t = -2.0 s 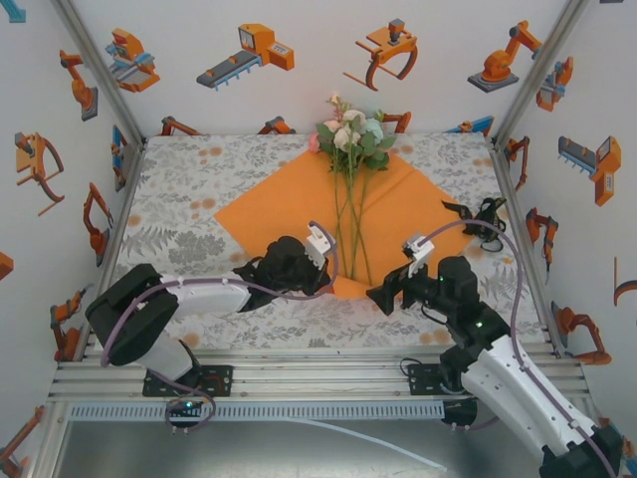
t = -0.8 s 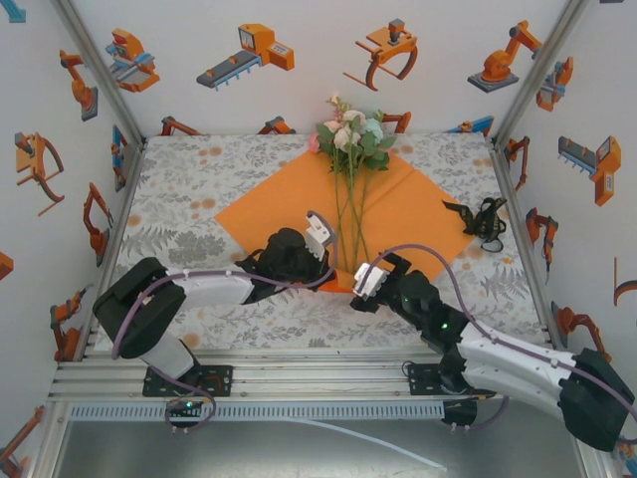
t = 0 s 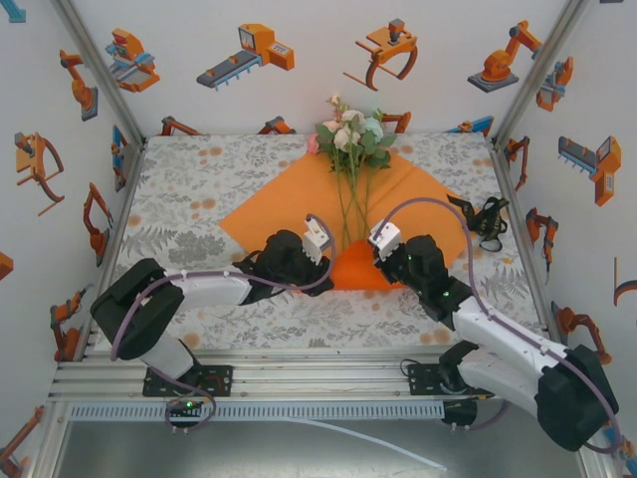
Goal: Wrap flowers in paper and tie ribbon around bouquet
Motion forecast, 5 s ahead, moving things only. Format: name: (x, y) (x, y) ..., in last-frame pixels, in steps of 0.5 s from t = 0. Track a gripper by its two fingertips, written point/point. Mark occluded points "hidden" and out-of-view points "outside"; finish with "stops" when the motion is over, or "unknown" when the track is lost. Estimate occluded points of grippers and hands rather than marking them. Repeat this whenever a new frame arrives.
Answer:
orange wrapping paper: (346, 217) (346, 218) (346, 219) (346, 220) (346, 223) (341, 233) stops
bunch of flowers: (351, 167) (351, 167) (351, 167) (351, 167) (351, 168) (347, 179) (345, 184) stops
robot's left gripper: (330, 264)/(338, 272) (332, 271)/(332, 271) (314, 260)/(325, 265) (323, 255)/(336, 261) (339, 276)/(344, 280) (330, 303)/(330, 303) (328, 285)/(328, 285) (325, 269)/(325, 269) (309, 269)/(309, 269) (297, 264)/(310, 267) (309, 268)/(321, 275)
robot's right gripper: (371, 247)/(371, 247) (371, 255)/(394, 249) (385, 258)/(407, 259) (373, 249)/(393, 251) (373, 264)/(382, 263) (357, 287)/(357, 287) (368, 271)/(368, 271) (365, 255)/(377, 252) (360, 296)/(378, 295) (375, 295)/(375, 295) (376, 283)/(391, 282)

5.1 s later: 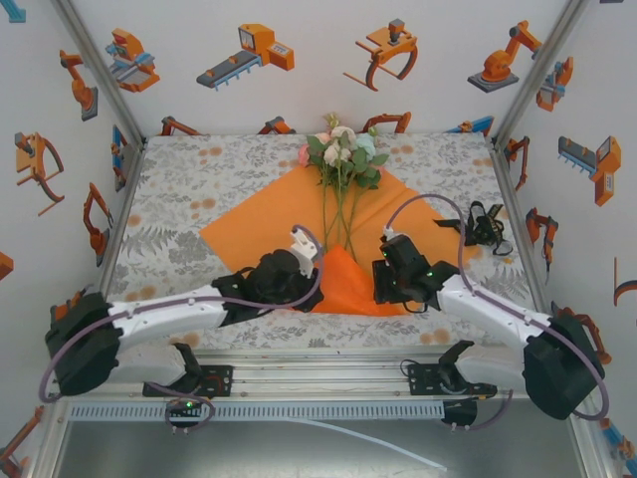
robot's left gripper: (314, 272)/(325, 280) (317, 274)/(325, 278) (297, 276)/(306, 278) (272, 273)/(284, 275) (301, 285)/(312, 289) (279, 287)/(291, 289) (257, 290)/(269, 290) (301, 278)/(314, 282) (296, 284)/(313, 289) (229, 258)/(251, 247) (202, 258)/(221, 243)
robot's right gripper: (376, 282)/(392, 280) (353, 279)/(369, 279) (365, 288)/(381, 290) (372, 275)/(390, 277) (353, 279)/(371, 279) (363, 284)/(380, 284) (388, 285)/(408, 286) (377, 286)/(396, 287) (369, 274)/(388, 273) (333, 260)/(351, 256) (338, 258)/(355, 252)

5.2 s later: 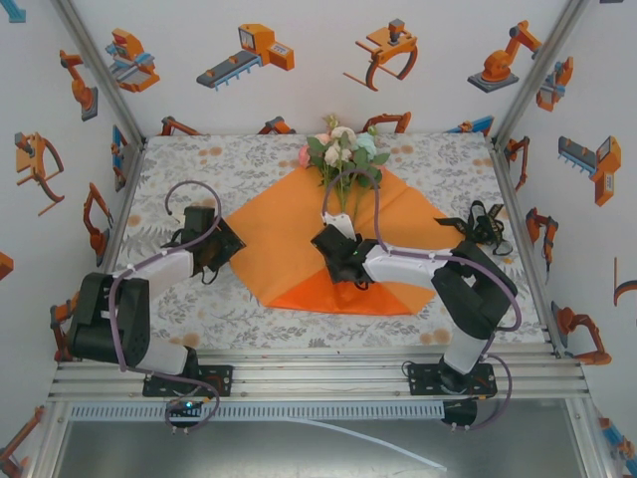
orange wrapping paper: (342, 237) (346, 236) (349, 236) (363, 236) (370, 236) (374, 236) stops
robot's left gripper: (217, 247)/(231, 235) (229, 238)/(238, 229) (241, 244)/(241, 244) (279, 223)/(279, 223) (293, 216)/(293, 216) (306, 206)/(306, 206) (330, 201)/(330, 201) (341, 200)/(346, 197) (297, 188)/(316, 183) (298, 207)/(309, 204) (301, 199)/(311, 196)
robot's right gripper: (339, 259)/(356, 254) (338, 257)/(356, 252) (339, 257)/(356, 252) (338, 254)/(356, 249) (341, 259)/(360, 255) (339, 278)/(357, 273) (327, 274)/(348, 270) (344, 273)/(348, 273) (351, 273)/(351, 273) (355, 279)/(365, 281) (356, 264)/(371, 267)

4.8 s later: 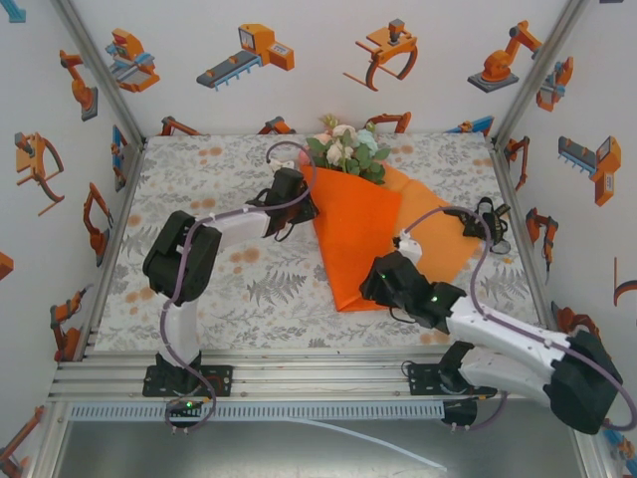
robot's left gripper: (303, 200)/(312, 197) (291, 196)/(302, 193) (317, 202)/(323, 200) (296, 185)/(301, 182) (279, 172)/(288, 167) (316, 212)/(327, 209) (318, 213)/(329, 210) (315, 199)/(326, 195) (285, 168)/(299, 162) (262, 203)/(279, 196) (282, 212)/(298, 206)
robot's right gripper: (369, 273)/(383, 277) (324, 260)/(339, 262) (326, 274)/(341, 276) (341, 285)/(355, 287) (351, 251)/(365, 256) (360, 272)/(375, 277) (329, 263)/(344, 264) (350, 265)/(368, 267) (295, 266)/(309, 263) (326, 273)/(344, 266) (356, 278)/(374, 274)

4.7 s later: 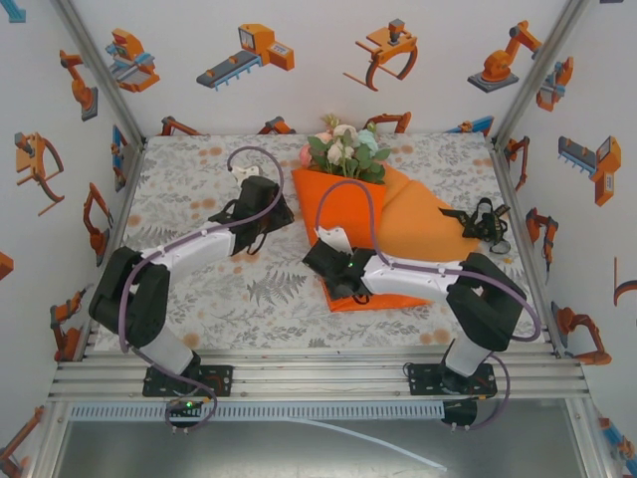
robot's left gripper: (266, 205)/(282, 199) (300, 212)/(312, 207) (313, 207)/(322, 203) (308, 206)/(317, 202) (295, 190)/(305, 185) (296, 189)/(309, 183) (319, 220)/(326, 217) (326, 200)/(338, 196) (358, 243)/(365, 243) (351, 242)/(358, 242) (349, 239)/(357, 240)
robot's right gripper: (337, 275)/(354, 269) (360, 280)/(379, 276) (339, 262)/(358, 260) (340, 277)/(341, 277) (354, 285)/(356, 286) (379, 268)/(381, 269) (387, 273)/(391, 275) (429, 240)/(437, 247) (410, 262)/(410, 262) (399, 272)/(401, 274) (450, 207)/(461, 216)

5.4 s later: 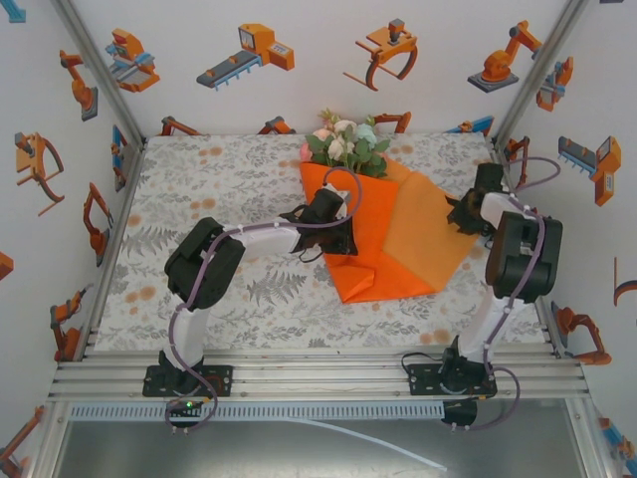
orange wrapping paper: (382, 227) (382, 227) (379, 226) (379, 227) (379, 227) (379, 227) (370, 225) (364, 225) (374, 227) (381, 228) (381, 228)
black ribbon: (486, 221) (486, 221) (486, 221) (486, 221) (486, 221) (486, 221) (482, 215) (479, 211) stops
robot's left gripper: (350, 237)/(358, 237) (353, 234)/(361, 234) (354, 233)/(361, 234) (355, 234)/(363, 234) (358, 236)/(365, 237) (357, 236)/(365, 237) (357, 236)/(365, 236) (353, 235)/(363, 235) (349, 233)/(361, 234) (359, 251)/(370, 254) (357, 254)/(367, 257)
robot's right gripper: (460, 213)/(469, 220) (450, 262)/(463, 277) (429, 258)/(437, 273) (432, 270)/(441, 289) (437, 275)/(445, 292) (438, 275)/(442, 284) (423, 262)/(423, 262) (367, 234)/(367, 234) (389, 243)/(405, 245) (441, 278)/(461, 295) (452, 258)/(465, 278)

